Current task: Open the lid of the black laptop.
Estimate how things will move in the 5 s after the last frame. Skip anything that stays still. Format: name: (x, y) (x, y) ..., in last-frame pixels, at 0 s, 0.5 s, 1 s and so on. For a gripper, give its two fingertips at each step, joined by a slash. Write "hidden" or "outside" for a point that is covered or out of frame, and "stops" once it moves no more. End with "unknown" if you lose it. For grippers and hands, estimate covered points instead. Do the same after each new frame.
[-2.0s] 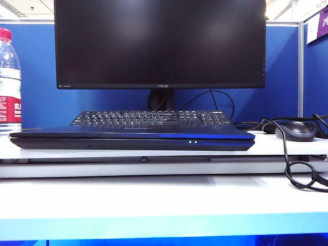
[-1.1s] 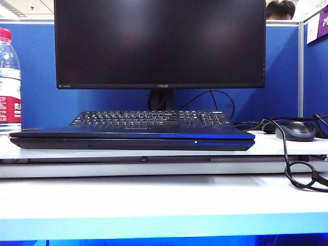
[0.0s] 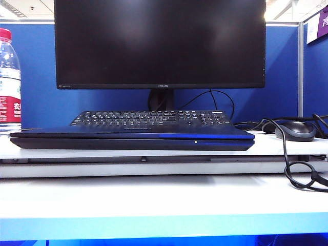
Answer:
robot's left gripper: outside outside (8, 63)/(9, 63) (35, 126)/(36, 125) (58, 154)/(59, 154) (63, 153)/(64, 153) (63, 150)/(64, 150) (60, 149)/(61, 149) (68, 140)/(69, 140) (71, 143)/(72, 143) (75, 146)/(75, 146)
robot's right gripper: outside outside (265, 23)/(266, 23) (205, 92)/(205, 92) (208, 124)/(208, 125) (215, 134)/(215, 134) (220, 138)/(220, 138) stops

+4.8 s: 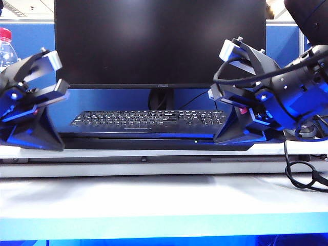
black laptop: (133, 137) (133, 137) (133, 137) (133, 137) (134, 132) (134, 123) (135, 115) (136, 109) (137, 103) (137, 98) (138, 93)
robot's left gripper: (72, 151)/(72, 151) (75, 145)/(76, 145) (76, 141)/(77, 141) (77, 140)/(77, 140) (79, 130)/(80, 130) (85, 116)/(85, 116) (89, 104)/(90, 104) (90, 93)/(90, 93) (83, 83)/(83, 82) (79, 66)/(80, 66) (83, 57)/(84, 57)
robot's right gripper: (218, 139)/(219, 139) (218, 139)/(218, 139) (218, 139)/(219, 139) (219, 137)/(220, 137) (217, 126)/(217, 127) (213, 114)/(213, 114) (210, 101)/(210, 102) (204, 88)/(205, 89) (204, 77)/(205, 77) (208, 62)/(209, 62) (210, 57)/(211, 57)

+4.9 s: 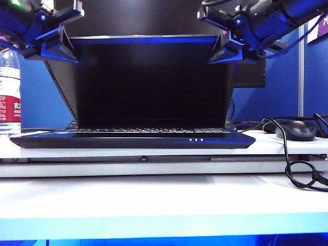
black laptop: (138, 94) (139, 90) (140, 88) (141, 88) (142, 88) (142, 88) (143, 88) (143, 88) (143, 89) stops
robot's left gripper: (83, 58)/(84, 58) (85, 43)/(86, 43) (86, 11)/(86, 10) (87, 10)/(87, 9) (88, 12)/(88, 12) (93, 25)/(94, 25) (95, 26)/(95, 26) (94, 25)/(95, 25) (96, 27)/(96, 27) (95, 29)/(96, 29) (100, 23)/(100, 23)
robot's right gripper: (210, 57)/(211, 58) (208, 44)/(208, 44) (208, 28)/(208, 28) (204, 27)/(204, 27) (203, 24)/(204, 24) (205, 24)/(205, 24) (209, 24)/(210, 24) (209, 24)/(209, 24) (204, 25)/(204, 26) (207, 28)/(208, 28) (204, 31)/(204, 31)

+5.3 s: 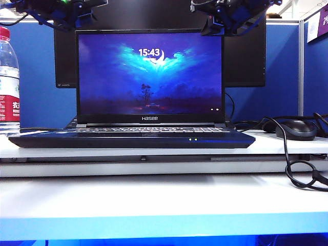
robot's left gripper: (101, 19)/(102, 19) (107, 26)/(107, 26) outside outside outside outside outside outside outside outside outside
robot's right gripper: (204, 32)/(204, 32) (204, 33)/(204, 33) (207, 5)/(207, 5) outside outside stops

